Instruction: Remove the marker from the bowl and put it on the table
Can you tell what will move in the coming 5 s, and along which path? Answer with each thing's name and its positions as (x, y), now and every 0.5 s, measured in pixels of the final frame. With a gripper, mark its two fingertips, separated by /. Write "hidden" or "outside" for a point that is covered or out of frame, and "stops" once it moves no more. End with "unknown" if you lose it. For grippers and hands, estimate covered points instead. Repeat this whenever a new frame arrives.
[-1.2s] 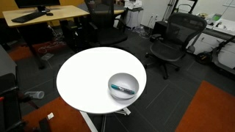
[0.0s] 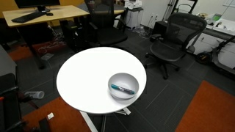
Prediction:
gripper: outside (4, 42)/(4, 24) (34, 48)/(35, 29) (63, 52)/(64, 34) (89, 65)/(90, 48) (107, 78)/(108, 62) (119, 85)/(121, 70) (124, 90)/(125, 76) (126, 93)/(127, 79) (126, 95)/(127, 83) (125, 93)/(126, 88)

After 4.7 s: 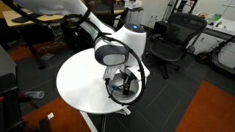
teal marker: (123, 89) (122, 89) (118, 83) (112, 74) (102, 65) (81, 60) (74, 57) (77, 56) (81, 57) (84, 58) (83, 60)
gripper: (126, 95)/(127, 84) (125, 92)/(126, 89) (126, 91)/(126, 88) (125, 81)/(125, 78) (106, 66)/(106, 63) (85, 61)/(84, 59) (77, 56)/(77, 55) (82, 56)/(81, 54) (88, 57)/(87, 56) (87, 58)/(87, 57) (86, 59)/(85, 58)

